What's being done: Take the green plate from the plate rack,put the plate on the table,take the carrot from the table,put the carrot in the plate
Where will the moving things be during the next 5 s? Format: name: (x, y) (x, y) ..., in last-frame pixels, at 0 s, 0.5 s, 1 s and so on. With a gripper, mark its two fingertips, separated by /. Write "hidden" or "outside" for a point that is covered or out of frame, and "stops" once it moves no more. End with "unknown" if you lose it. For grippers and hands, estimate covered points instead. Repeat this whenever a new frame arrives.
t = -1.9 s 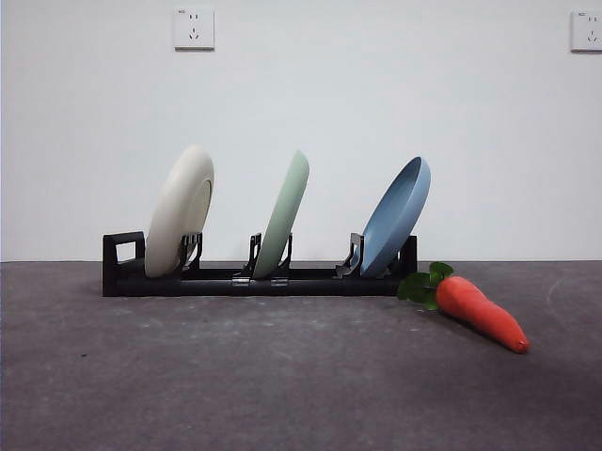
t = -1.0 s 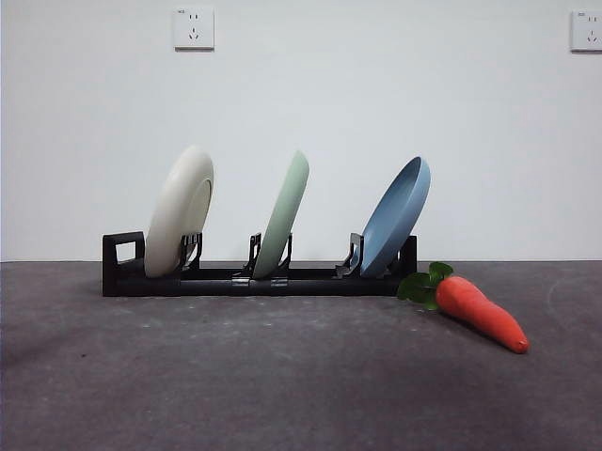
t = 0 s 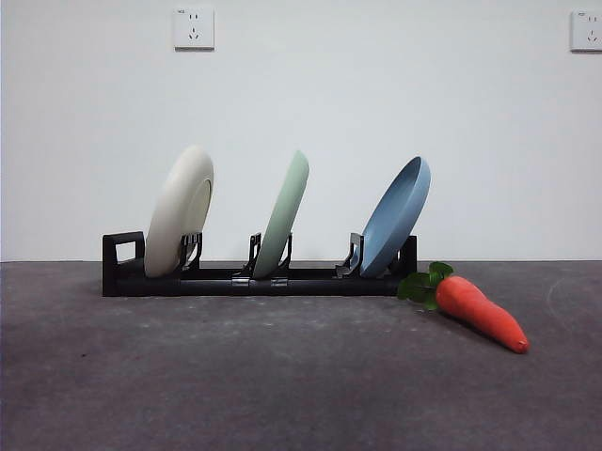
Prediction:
green plate: (282, 214) (282, 214) (282, 214) (282, 214) (281, 215) (283, 201) (273, 128) (250, 95) (254, 209) (266, 308) (268, 327)
left gripper: outside outside outside (280, 138)/(328, 120) (293, 167)/(316, 160) (301, 165)/(308, 165) (291, 80)/(297, 81) (279, 55)/(285, 60) (278, 197)/(282, 210) (279, 303)/(282, 321) (291, 258)/(308, 316)

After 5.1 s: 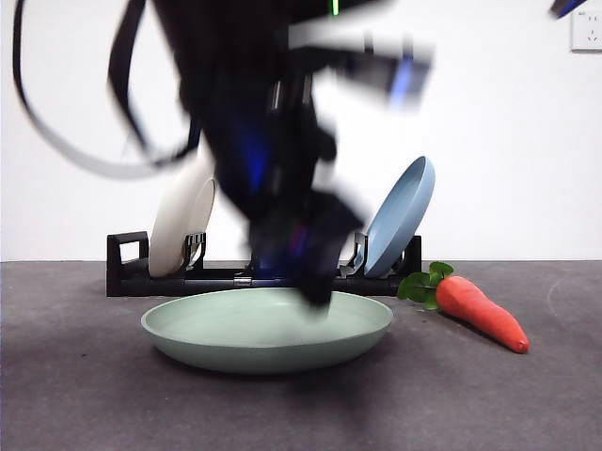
orange carrot with green leaves: (467, 305) (467, 305) (467, 305) (471, 305) (427, 227) (269, 259) (267, 306) stops
right gripper: outside (456, 210)/(529, 234) (438, 287)/(497, 290) (446, 314)/(486, 302) (409, 236)/(439, 225) (249, 270)/(287, 260) (248, 308)/(305, 304) (270, 161)/(353, 189) outside outside outside

